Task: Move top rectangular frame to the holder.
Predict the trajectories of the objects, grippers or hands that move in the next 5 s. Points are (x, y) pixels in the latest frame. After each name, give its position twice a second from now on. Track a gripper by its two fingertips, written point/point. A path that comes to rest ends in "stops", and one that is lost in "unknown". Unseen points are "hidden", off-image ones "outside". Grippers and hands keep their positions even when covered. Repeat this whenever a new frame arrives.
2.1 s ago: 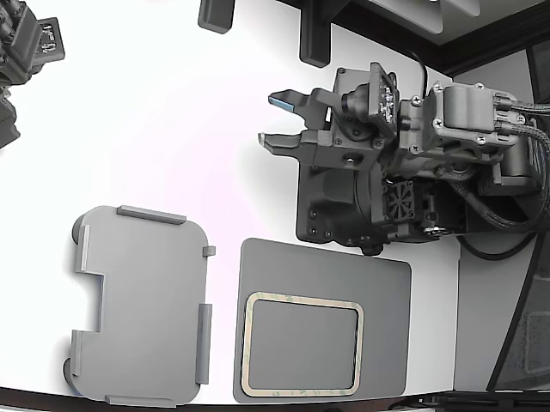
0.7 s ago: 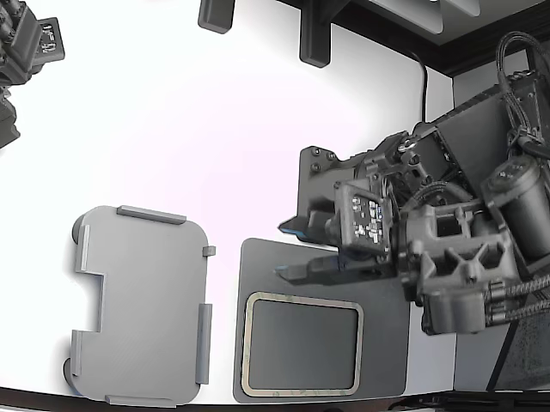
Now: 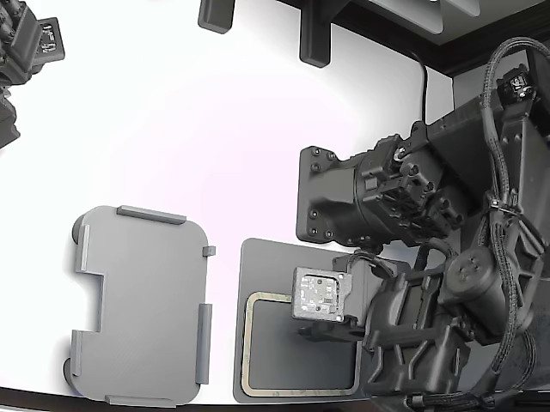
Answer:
rectangular frame with tan adhesive backing: (303, 345) (303, 345) (303, 345) (303, 345) (303, 347) (285, 355) (205, 330) (153, 312) (142, 315) (151, 316) (148, 314)
black two-finger gripper: (301, 296)/(297, 331) (290, 290)/(286, 319) (284, 290)/(281, 315) (281, 293)/(278, 310) (283, 297)/(282, 307) (287, 295)/(287, 303) (237, 272)/(237, 280) (199, 264)/(197, 272) (192, 275)/(190, 282) (198, 272)/(197, 279) (194, 270)/(192, 278)

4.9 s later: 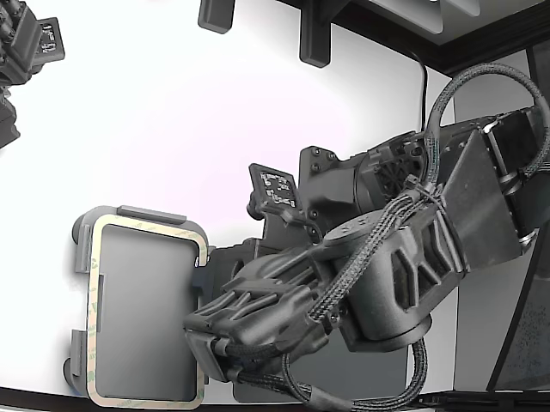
black two-finger gripper: (194, 270)/(192, 278) (194, 270)/(192, 278) (188, 268)/(187, 276) (191, 270)/(189, 277) (194, 267)/(192, 275) (194, 266)/(192, 275) (191, 263)/(189, 272) (181, 245)/(178, 258) (250, 114)/(232, 136) (279, 82)/(266, 117) (267, 97)/(256, 134)

